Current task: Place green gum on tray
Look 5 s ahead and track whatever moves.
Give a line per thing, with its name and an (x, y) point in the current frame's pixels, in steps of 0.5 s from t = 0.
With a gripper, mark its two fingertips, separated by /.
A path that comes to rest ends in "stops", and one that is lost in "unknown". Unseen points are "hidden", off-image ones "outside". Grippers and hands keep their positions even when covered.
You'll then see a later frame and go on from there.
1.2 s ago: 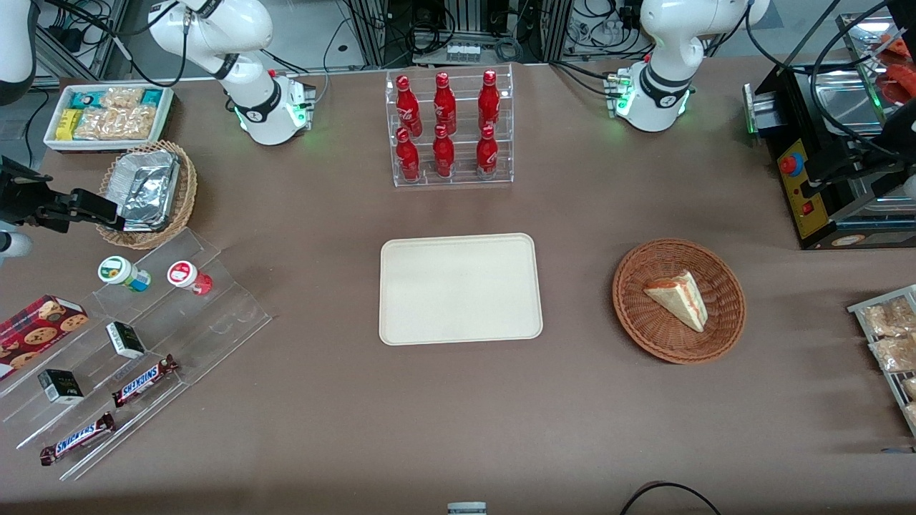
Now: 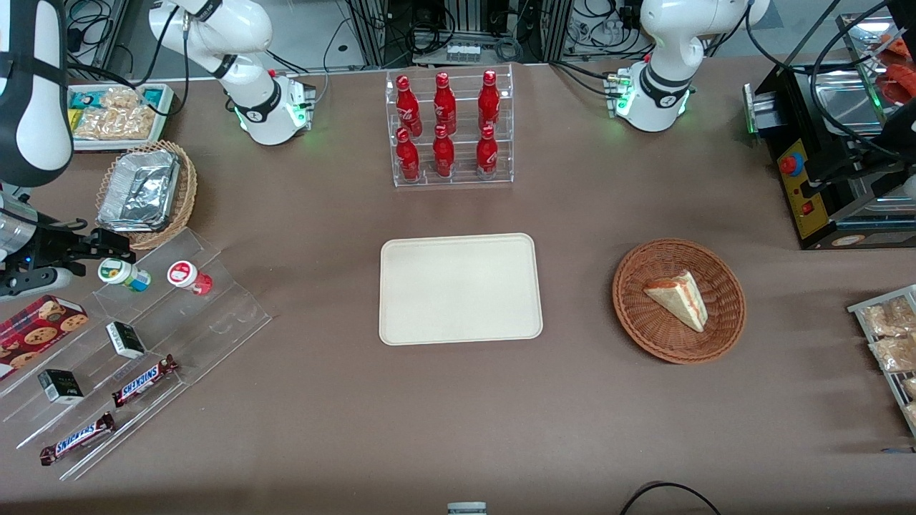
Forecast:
green gum canister with white lid: (123, 273) (123, 273) (123, 273) (123, 273) (123, 273) (120, 272) (114, 271) (169, 263) (260, 260) (355, 258) (415, 260)
gripper: (86, 271)/(132, 260) (75, 286)/(120, 266) (86, 286)/(128, 261) (95, 286)/(135, 262) (97, 286)/(137, 262) (107, 284)/(132, 269) (97, 282)/(123, 265) (141, 270)/(167, 253) (250, 259)/(277, 247) (350, 254)/(376, 247) (422, 255)/(446, 252)

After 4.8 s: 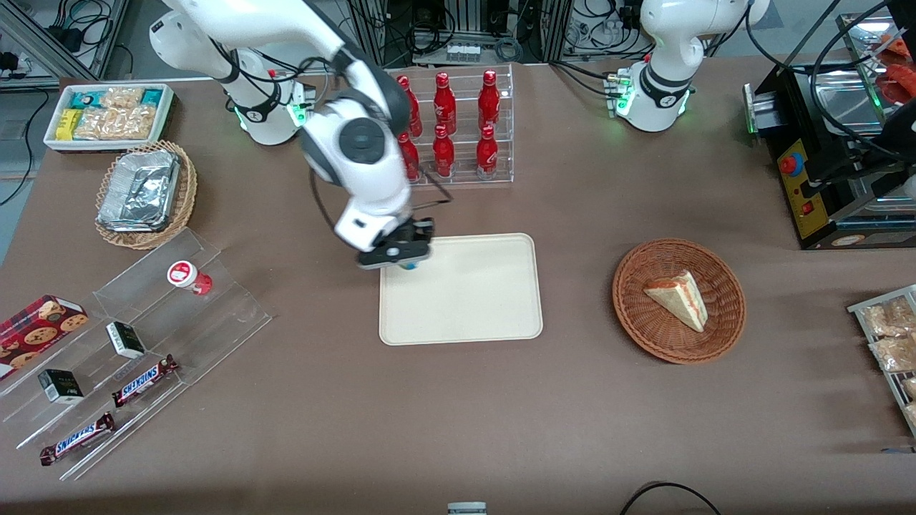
green gum canister with white lid: (406, 257) (425, 263) (444, 269) (457, 273) hidden hidden (457, 273) stops
gripper: (391, 255)/(417, 251) (438, 264)/(462, 261) (444, 269)/(467, 266) (446, 275)/(469, 273) (440, 277)/(474, 273) (412, 290)/(453, 290) (314, 273)/(360, 281) (198, 248)/(248, 253) (128, 236)/(179, 237) (85, 237)/(137, 235) (62, 237)/(114, 234)

